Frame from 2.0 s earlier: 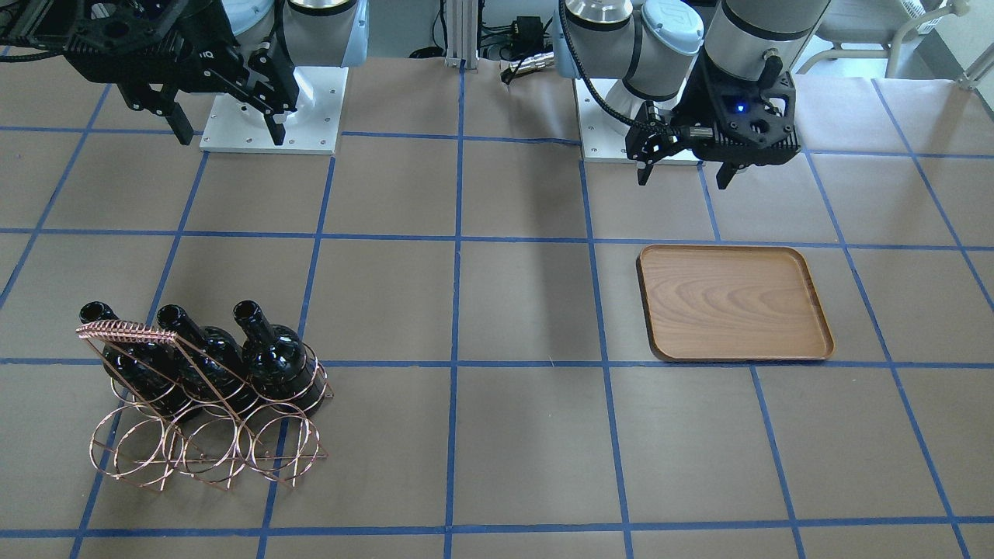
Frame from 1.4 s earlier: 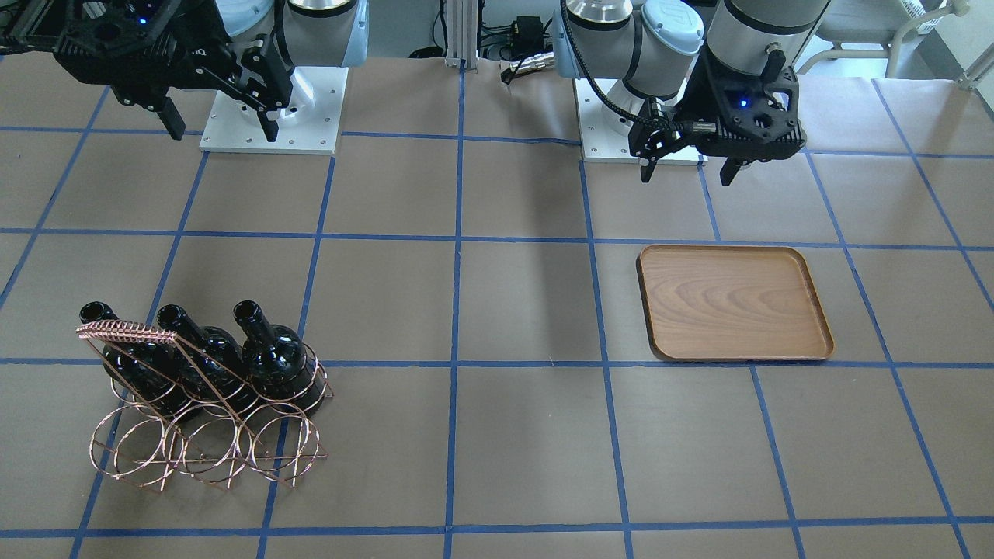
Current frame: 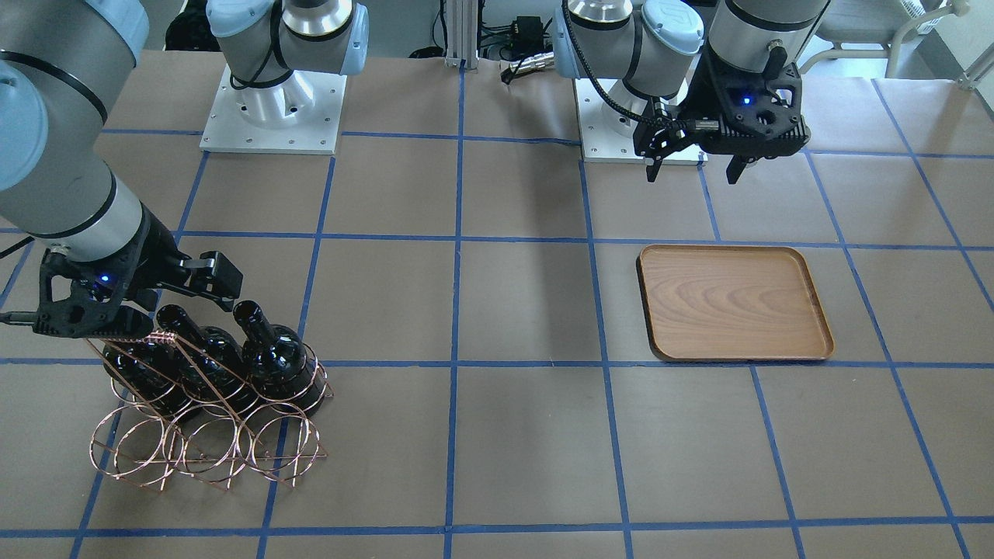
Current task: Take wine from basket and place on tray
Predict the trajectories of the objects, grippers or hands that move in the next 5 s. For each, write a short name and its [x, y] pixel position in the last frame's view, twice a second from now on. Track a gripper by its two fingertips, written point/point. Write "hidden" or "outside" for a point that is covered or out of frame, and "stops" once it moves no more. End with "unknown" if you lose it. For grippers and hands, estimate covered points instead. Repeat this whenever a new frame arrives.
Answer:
dark wine bottle: [207, 360] [207, 360] [203, 356] [199, 340] [186, 264] [303, 243] [419, 222] [492, 268] [534, 284] [576, 300] [584, 307]
robot's left gripper: [726, 179]/[653, 178] [728, 179]/[655, 177] [731, 178]/[658, 178] [729, 179]/[656, 178] [730, 179]/[657, 178] [741, 181]/[667, 180] [763, 184]/[688, 184] [804, 188]/[730, 191] stops
robot's right gripper: [229, 300]/[158, 298] [220, 315]/[155, 313] [197, 317]/[171, 316] [172, 303]/[143, 301] [166, 198]/[132, 196] [295, 131]/[266, 128] [428, 162]/[403, 159] [507, 211]/[483, 207] [571, 241]/[548, 237] [599, 248]/[576, 245] [600, 251]/[571, 247]

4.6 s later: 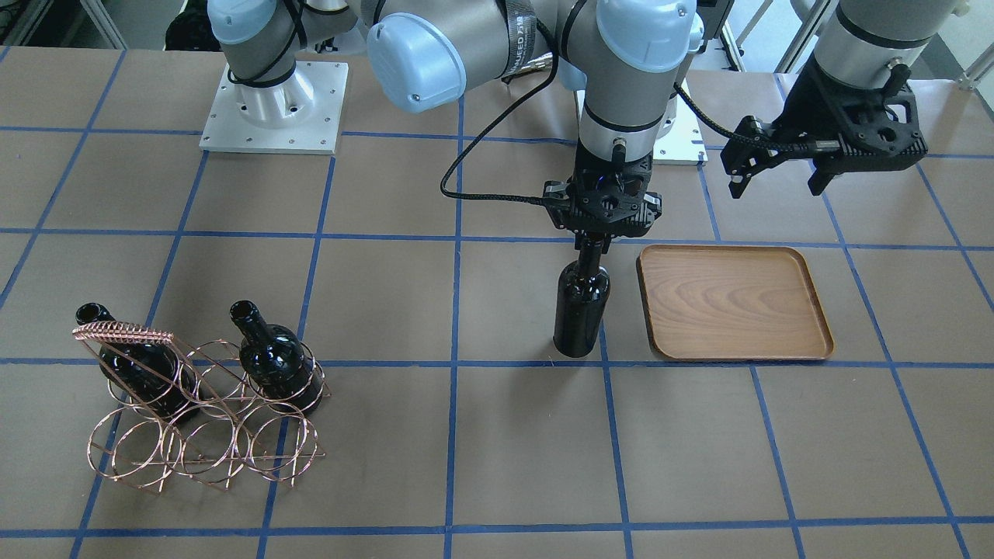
robot's left gripper: [809, 191]/[736, 194] [808, 192]/[735, 195] [804, 192]/[732, 195] [806, 194]/[733, 196] [732, 199]/[659, 194] [655, 208]/[584, 200] [629, 234]/[560, 227] [642, 272]/[574, 260] [641, 290]/[577, 279] [634, 293]/[575, 282] [626, 287]/[580, 278]
robot's right gripper: [600, 249]/[577, 245] [602, 251]/[566, 246] [600, 243]/[531, 233] [490, 218]/[412, 211] [299, 174]/[209, 173] [259, 145]/[169, 146] [256, 151]/[165, 150] [258, 155]/[168, 154] [250, 151]/[159, 147] stops

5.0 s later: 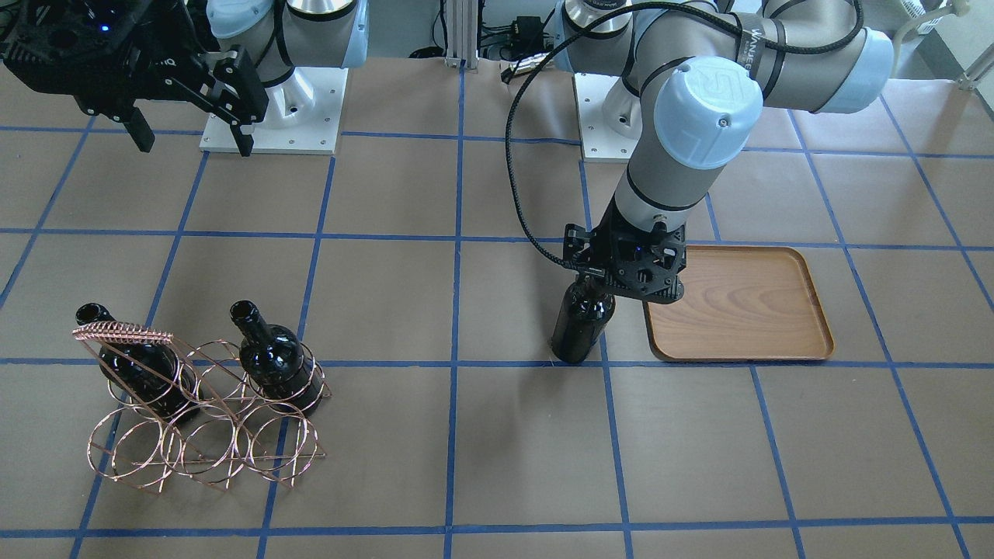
dark wine bottle: [586, 314] [624, 313] [662, 313] [703, 310] [766, 295] [777, 283] [769, 276] stops
robot's left gripper: [626, 287]/[580, 278] [611, 282]/[589, 277] [625, 277]/[602, 273] [748, 275]/[723, 270] [836, 260]/[812, 256] [831, 248]/[809, 244] [818, 245]/[797, 241] [817, 248]/[796, 244] [840, 242]/[790, 233] [853, 205]/[786, 198] [761, 190]/[690, 187]

